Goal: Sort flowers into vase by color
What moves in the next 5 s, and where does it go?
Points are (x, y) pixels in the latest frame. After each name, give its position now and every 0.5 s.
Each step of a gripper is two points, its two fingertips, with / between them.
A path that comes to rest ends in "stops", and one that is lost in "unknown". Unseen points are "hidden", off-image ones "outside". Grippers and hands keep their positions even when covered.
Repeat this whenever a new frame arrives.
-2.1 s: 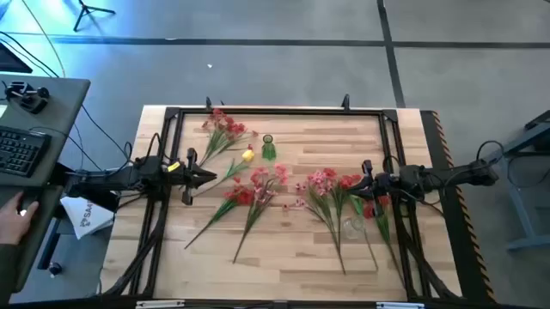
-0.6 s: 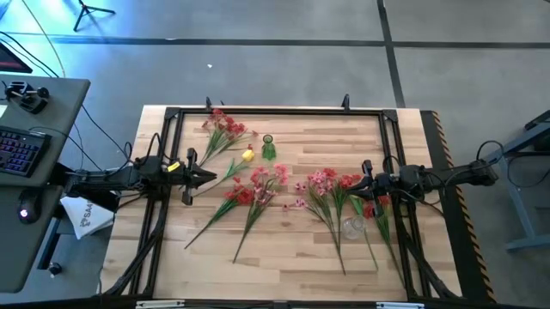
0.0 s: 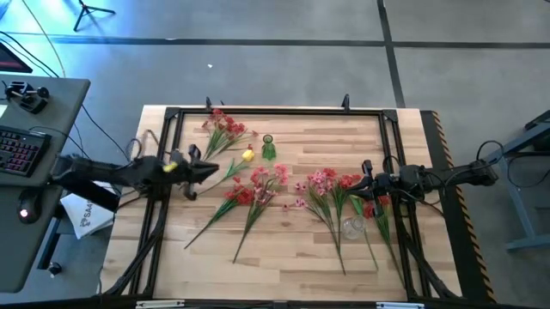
red flower bunch: (229, 204) (229, 204) (229, 204) (230, 201) (230, 196) (230, 191) (257, 158) (261, 135) (266, 113) (263, 111) (260, 115)
robot's left gripper: (222, 168)/(222, 169) (227, 194)/(227, 195) (205, 214)/(208, 219) (209, 213)/(216, 220) (211, 214)/(213, 217) (218, 206)/(218, 206) (256, 171)/(256, 171) (266, 124)/(266, 124) (270, 123)/(270, 123) (261, 128)/(264, 134) (248, 135)/(251, 143)

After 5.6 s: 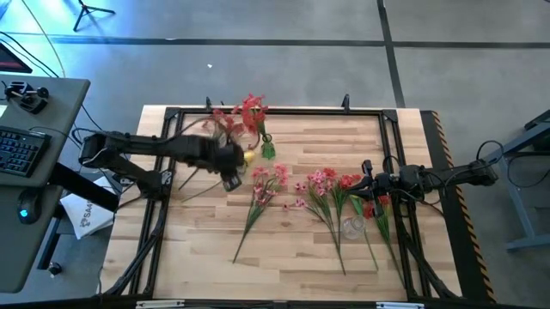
pink flower bunch: (260, 197) (260, 197) (260, 197) (267, 196) (279, 195) (291, 193) (314, 175) (325, 172) (331, 172) (337, 173) (374, 167)
robot's left gripper: (230, 165)/(233, 171) (234, 194)/(238, 200) (241, 210)/(246, 218) (247, 217)/(252, 226) (244, 218)/(245, 218) (261, 211)/(261, 211) (288, 187)/(288, 187) (313, 180)/(313, 180) (314, 171)/(314, 171) (311, 172)/(312, 177) (289, 173)/(291, 182)
robot's right gripper: (345, 192)/(345, 191) (345, 192)/(345, 191) (345, 192)/(345, 191) (345, 192)/(345, 191) (345, 192)/(345, 191) (346, 191)/(346, 190) (349, 184)/(348, 181) (332, 184)/(332, 168) (309, 183)/(310, 168) (311, 175)/(311, 174) (353, 186)/(353, 185)

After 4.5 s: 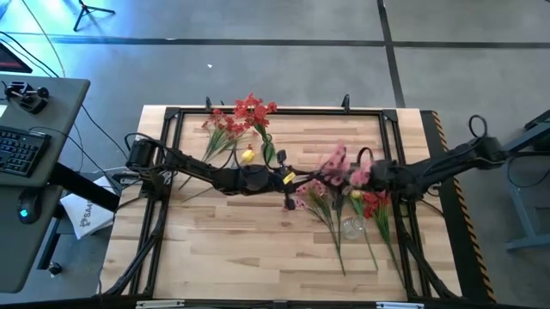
pink flower bunch: (337, 173) (374, 167) (383, 171) (372, 183) (365, 199) (367, 213) (368, 214) (367, 214) (362, 214) (358, 218) (361, 220)
robot's left gripper: (311, 172)/(312, 177) (289, 173)/(291, 182) (279, 176)/(282, 185) (279, 177)/(282, 186) (279, 182)/(281, 191) (278, 181)/(281, 190) (266, 177)/(269, 185) (282, 191)/(283, 200) (304, 201)/(303, 211) (337, 213)/(332, 227) (355, 222)/(350, 239)
robot's right gripper: (311, 175)/(311, 174) (353, 186)/(353, 185) (360, 191)/(360, 191) (356, 198)/(356, 196) (369, 215)/(367, 205) (385, 226)/(388, 220) (389, 222)/(391, 215) (379, 211)/(380, 203) (386, 182)/(386, 171) (390, 160)/(391, 145) (388, 165)/(390, 149)

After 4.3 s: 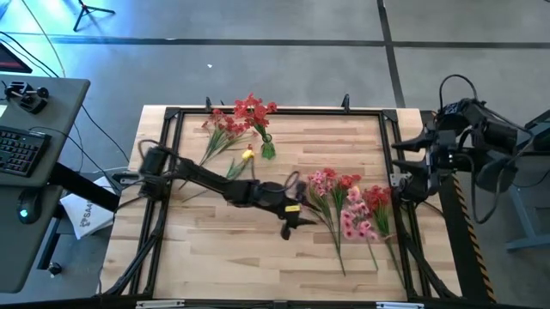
pink flower bunch: (357, 217) (360, 219) (363, 221) (366, 220) (369, 217) (370, 220) stops
robot's left gripper: (323, 212)/(319, 223) (350, 220)/(343, 237) (360, 222)/(355, 239) (367, 225)/(363, 242) (373, 222)/(369, 240) stops
robot's right gripper: (391, 162)/(391, 147) (389, 163)/(390, 148) (388, 168)/(389, 152) (387, 169)/(388, 154) (385, 175)/(387, 159) (383, 180)/(385, 164) (383, 181)/(385, 165) (380, 188)/(382, 172) stops

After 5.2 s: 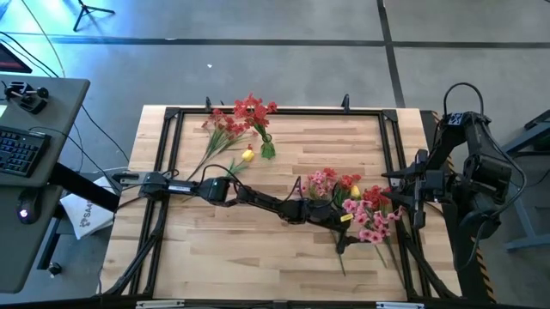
pink flower bunch: (370, 221) (369, 224) (369, 227) (369, 232) (370, 240) (370, 244) (369, 248) (370, 249) (367, 262) (370, 253) (375, 248)
clear glass vase: (358, 230) (358, 231) (358, 233) (358, 235) (358, 239) (359, 242) (359, 244) stops
robot's left gripper: (374, 225)/(371, 242) (371, 229)/(367, 245) (368, 233)/(362, 249) (368, 232)/(362, 247) (367, 240)/(360, 255) (363, 236)/(355, 251) (338, 206)/(334, 221) (317, 192)/(317, 208) (312, 199)/(312, 215) stops
robot's right gripper: (380, 192)/(381, 175) (380, 191)/(381, 175) (380, 192)/(381, 175) (380, 192)/(381, 175) (380, 192)/(381, 176) (380, 195)/(381, 179) (373, 214)/(374, 200) (392, 235)/(398, 223) (389, 268)/(394, 255) (381, 253)/(389, 242) (400, 243)/(408, 233)

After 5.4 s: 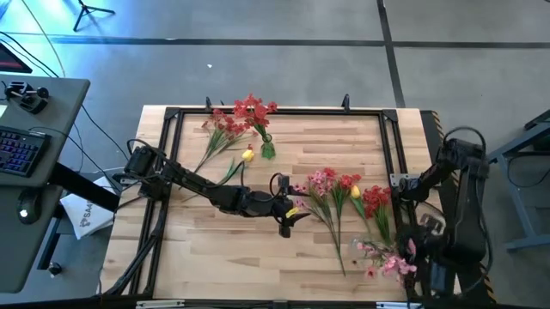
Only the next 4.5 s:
pink flower bunch: (383, 257) (379, 249) (379, 246) (380, 240) (374, 240) (363, 246) (365, 236) (372, 210) (347, 183) (345, 127)
clear glass vase: (361, 247) (361, 247) (362, 246) (363, 244) (363, 243) (361, 243) (362, 236) (365, 218) (342, 191) (320, 149)
robot's left gripper: (310, 197)/(310, 213) (310, 198)/(310, 214) (310, 198)/(310, 214) (310, 198)/(310, 214) (310, 198)/(310, 214) (300, 192)/(302, 208) (281, 181)/(283, 197) (252, 169)/(259, 183) stops
robot's right gripper: (402, 252)/(408, 240) (386, 258)/(395, 246) (370, 255)/(380, 239) (361, 252)/(372, 238) (356, 243)/(364, 233) (356, 242)/(363, 234) (350, 237)/(356, 230) (355, 216)/(360, 210) (341, 187)/(345, 179) (321, 146)/(325, 139)

